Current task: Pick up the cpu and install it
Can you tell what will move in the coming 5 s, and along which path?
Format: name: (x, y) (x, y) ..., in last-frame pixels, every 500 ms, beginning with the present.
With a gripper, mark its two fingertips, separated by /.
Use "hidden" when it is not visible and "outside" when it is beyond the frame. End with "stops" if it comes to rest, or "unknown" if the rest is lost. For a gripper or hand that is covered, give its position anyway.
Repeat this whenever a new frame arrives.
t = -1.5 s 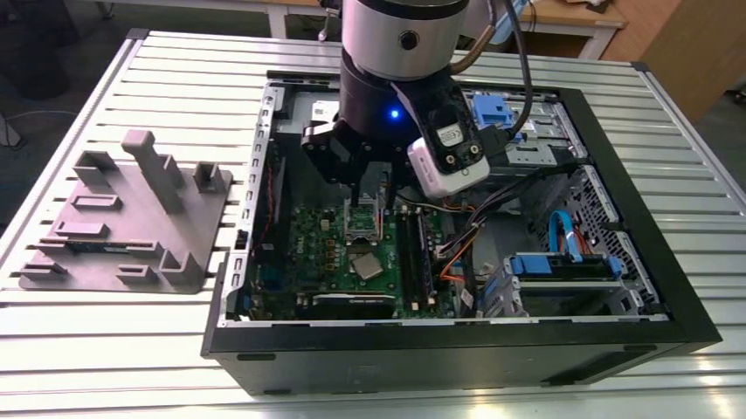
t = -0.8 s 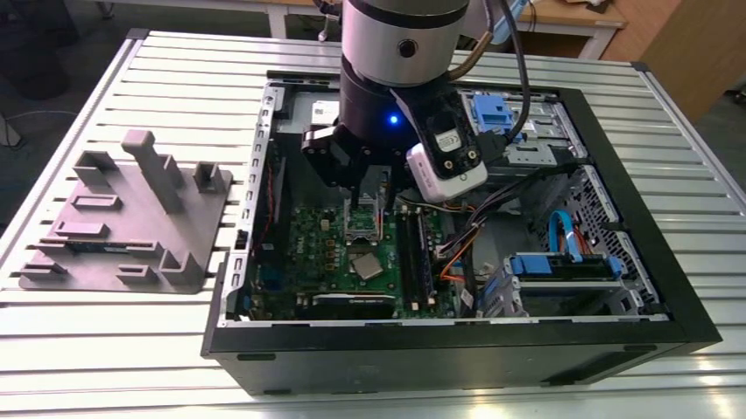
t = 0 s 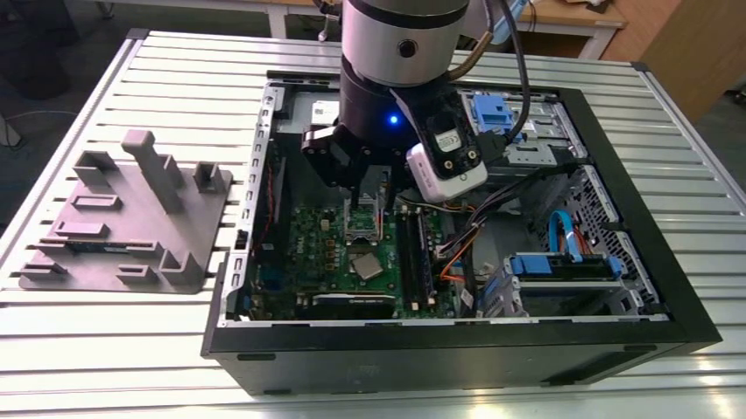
gripper: (391, 210)/(359, 209) (390, 211)/(359, 211) (390, 216)/(359, 215) (388, 222)/(358, 222) (387, 228)/(358, 228) (387, 228)/(358, 228) (387, 230)/(358, 230) (387, 230)/(358, 230) (387, 230)/(358, 230) (388, 232)/(359, 232) (388, 237)/(359, 236)

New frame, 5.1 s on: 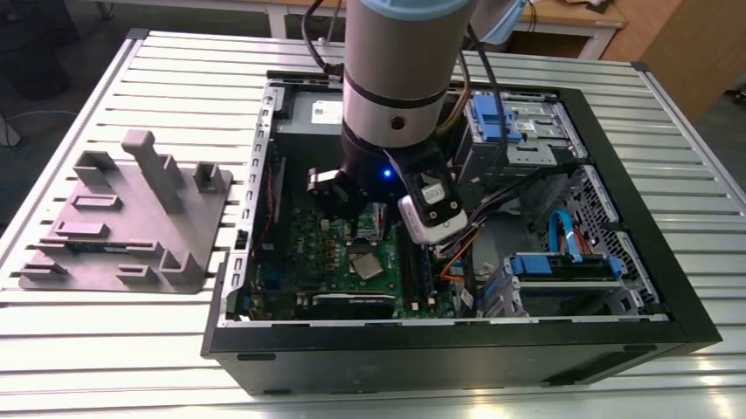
gripper: (387, 238)/(359, 237) (387, 242)/(359, 242) (386, 247)/(359, 248) (385, 252)/(358, 253) (385, 254)/(358, 256) (385, 254)/(358, 256) (384, 254)/(358, 257) (383, 254)/(357, 259) (382, 254)/(357, 261) (382, 255)/(357, 264) (386, 257)/(362, 266)

